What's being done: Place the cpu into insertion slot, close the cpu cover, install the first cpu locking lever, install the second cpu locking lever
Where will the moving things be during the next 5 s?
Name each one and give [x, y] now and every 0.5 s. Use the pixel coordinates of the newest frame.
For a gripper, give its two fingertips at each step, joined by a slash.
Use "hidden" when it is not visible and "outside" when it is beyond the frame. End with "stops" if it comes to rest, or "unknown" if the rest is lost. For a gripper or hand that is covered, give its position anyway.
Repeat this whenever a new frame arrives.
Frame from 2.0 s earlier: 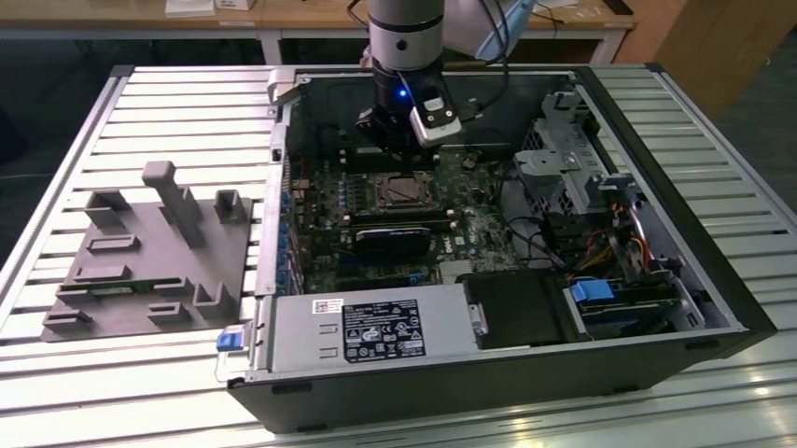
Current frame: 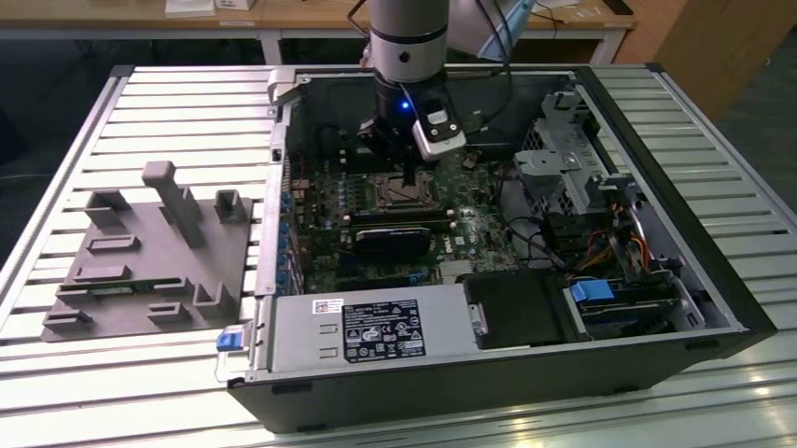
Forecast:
gripper: [411, 185]/[411, 185] [412, 191]/[412, 191] [412, 196]/[412, 196] [411, 199]/[411, 199] [405, 201]/[405, 201] [399, 204]/[399, 204] stops

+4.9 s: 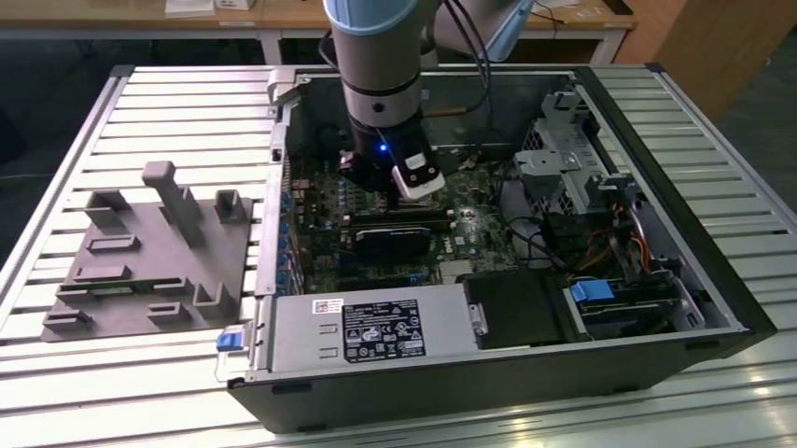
gripper: [396, 208]/[395, 208] [395, 208]/[395, 208] [393, 206]/[393, 206] [392, 209]/[392, 209] [390, 211]/[390, 211] [387, 211]/[386, 211] [383, 211]/[383, 211] stops

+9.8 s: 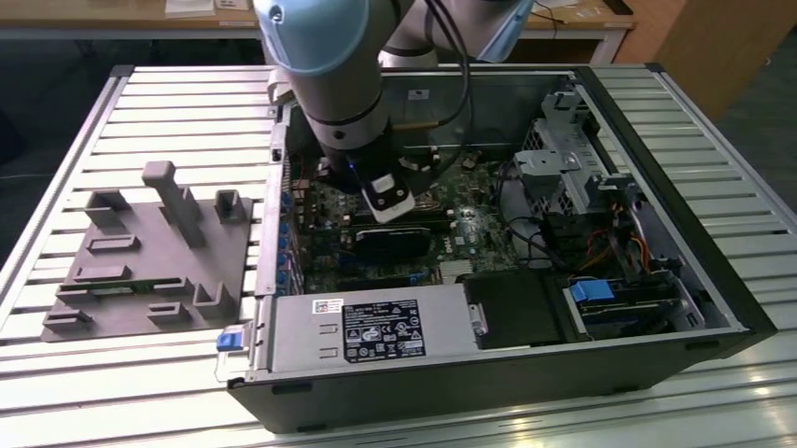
gripper: [381, 206]/[381, 206] [389, 206]/[389, 206] [393, 209]/[393, 209] [396, 211]/[396, 211] [398, 209]/[398, 209] [399, 206]/[399, 206] [402, 202]/[401, 202] [404, 198]/[404, 198] [405, 194]/[405, 194] [406, 191]/[406, 191] [408, 188]/[408, 188]

